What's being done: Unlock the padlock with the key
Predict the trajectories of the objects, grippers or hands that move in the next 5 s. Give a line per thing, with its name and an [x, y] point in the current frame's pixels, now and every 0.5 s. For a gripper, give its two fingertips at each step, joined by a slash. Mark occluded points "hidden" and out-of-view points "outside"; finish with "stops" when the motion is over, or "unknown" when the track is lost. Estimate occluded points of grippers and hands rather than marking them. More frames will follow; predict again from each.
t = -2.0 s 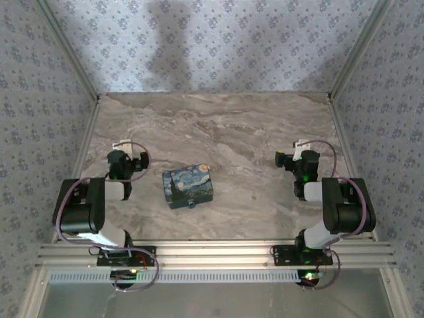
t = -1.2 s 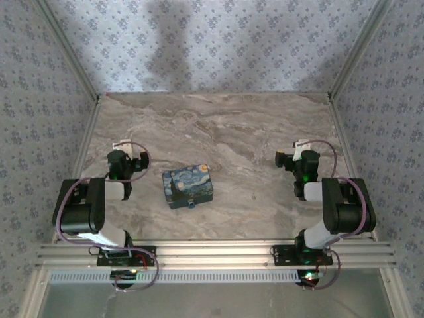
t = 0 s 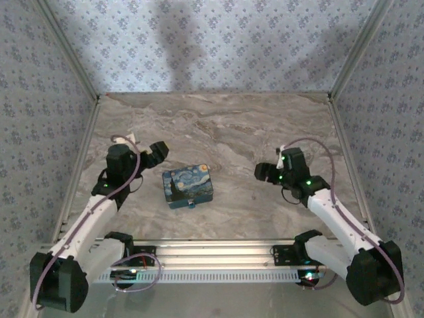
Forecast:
small silver key: [254, 197] hidden hidden hidden [234, 151] [231, 144] stops
robot's left gripper: [148, 151]/[165, 144] [163, 158]/[179, 151] [163, 158]/[179, 151] [163, 158]/[180, 151] [164, 157]/[180, 149] [168, 156]/[182, 145] [187, 152]/[197, 143] [211, 149]/[218, 146] [214, 149]/[220, 147] [198, 150]/[207, 148] [194, 151]/[204, 149]
robot's right gripper: [258, 169]/[275, 172] [248, 200]/[260, 199] [252, 199]/[259, 198] [254, 197]/[256, 197] [256, 193]/[256, 193] [254, 182]/[255, 182] [245, 165]/[245, 165] [233, 159]/[234, 158] [234, 162]/[234, 161] [245, 143]/[251, 139] [235, 139]/[242, 140]

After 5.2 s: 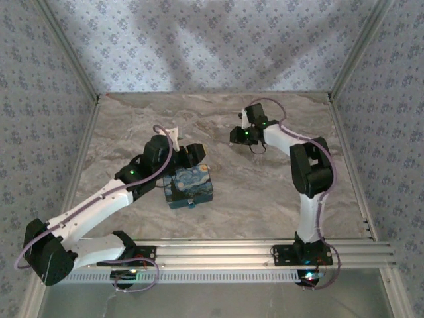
small silver key: [231, 144] hidden hidden hidden hidden [235, 149] [221, 155] [218, 156] stops
robot's left gripper: [193, 151]/[204, 148] [192, 150]/[203, 148] [192, 150]/[203, 148] [191, 150]/[202, 148] [189, 150]/[200, 147] [192, 147]/[198, 146] [212, 153]/[216, 153] [215, 152]/[218, 152] stops
robot's right gripper: [231, 139]/[237, 139] [227, 141]/[233, 141] [229, 143]/[234, 143] [227, 145]/[230, 145] [231, 152]/[231, 152] [237, 145]/[238, 145] [222, 155]/[222, 155] [218, 158]/[218, 157] [217, 156]/[218, 156] [217, 159]/[218, 155] [215, 160]/[216, 158]

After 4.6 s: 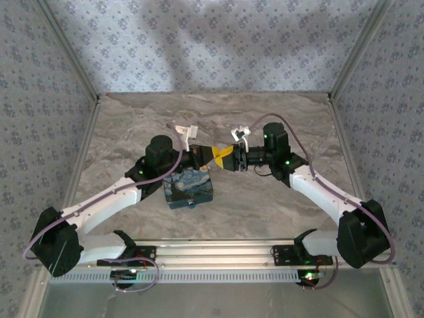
small silver key: [216, 156] [215, 155] [215, 156] [222, 160] [227, 164] [224, 166] [212, 170] [201, 175] [201, 167] [204, 158] [206, 155]
Starry Night tin box: [187, 186] [187, 186] [187, 186] [187, 186] [188, 186] [190, 185] [194, 185] [198, 185] [202, 179] [208, 172] [210, 169]
small blue padlock: [191, 205] [191, 205] [191, 205] [191, 205] [192, 205] [192, 205] [193, 204] [193, 203] [197, 197] [201, 189] hidden
robot's left gripper: [217, 150]/[217, 150] [217, 149]/[217, 149] [216, 150]/[216, 150] [186, 150]/[200, 149] [152, 184]/[170, 173] [169, 176]/[181, 170] [190, 160]/[201, 158] [176, 148]/[190, 146] [163, 169]/[178, 168] [178, 184]/[192, 186] [193, 186]/[206, 191]
robot's right gripper: [216, 160]/[217, 156] [216, 159]/[216, 158] [217, 159]/[217, 159] [227, 165]/[227, 165] [229, 167]/[229, 167] [229, 169]/[229, 169] [225, 173]/[225, 173] [203, 178]/[203, 177] [197, 173]/[197, 173] [206, 162]/[207, 162] [208, 158]/[209, 158]

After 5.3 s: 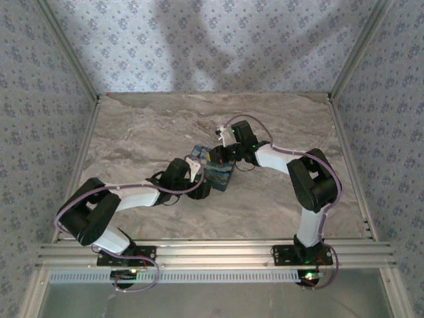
small silver key: [207, 154] [207, 152] [208, 152] [209, 151] [217, 153] [224, 159] [225, 160] [223, 156] stops
Starry Night tin box: [211, 168] [212, 166] [212, 165] [212, 164] [215, 162] [217, 162] [216, 160] [213, 157] stops
robot's left gripper: [197, 183]/[209, 188] [201, 183]/[210, 187] [202, 181]/[209, 184] [202, 180]/[209, 183] [205, 177]/[211, 179] [206, 175]/[212, 177] [199, 169]/[205, 171] [195, 174]/[206, 180] [199, 172]/[210, 179] [201, 169]/[210, 174] [205, 171]/[211, 175]
robot's right gripper: [209, 157]/[209, 157] [209, 155]/[210, 155] [209, 155]/[210, 154] [210, 154]/[210, 154] [215, 156]/[216, 156] [228, 165]/[228, 165] [226, 160]/[226, 160] stops

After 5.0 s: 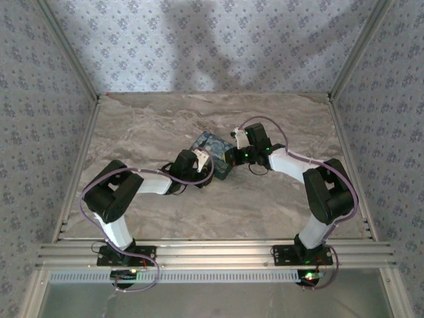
small silver key: [223, 156] [225, 159] [227, 163] [229, 167] [226, 155] [224, 155] [222, 156] [220, 160] [220, 174] [219, 187] [219, 186]
robot's left gripper: [205, 171]/[211, 175] [206, 171]/[212, 174] [207, 171]/[212, 173] [208, 171]/[214, 173] [208, 171]/[214, 172] [208, 170]/[214, 172] [208, 170]/[214, 172] [209, 171]/[213, 171] [211, 175]/[214, 175] [211, 178]/[214, 177] [212, 178]/[215, 178]
robot's right gripper: [224, 158]/[225, 158] [224, 158]/[225, 158] [227, 156]/[228, 156] [230, 168]/[231, 168] [228, 155]/[228, 155] [225, 156]/[225, 156] [223, 156]/[223, 156] [222, 157]/[223, 157] [226, 186]/[227, 186] [222, 192]/[222, 192] [220, 189]/[221, 189]

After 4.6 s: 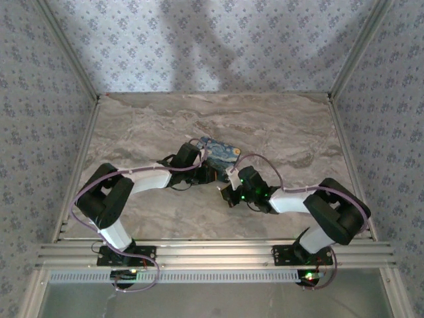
small silver key: [219, 189] [219, 185] [218, 180] [217, 181] [217, 182] [217, 182] [218, 182] [217, 182] [217, 179] stops
robot's right gripper: [221, 191]/[221, 191] [220, 189]/[220, 188] [220, 185]/[220, 184] [218, 185]/[219, 185] [218, 185]/[218, 185] [218, 185]/[219, 185] [219, 184]/[220, 184] [218, 184]/[218, 184] [218, 182]/[219, 182] [218, 179]/[219, 178] [217, 178]/[217, 178]

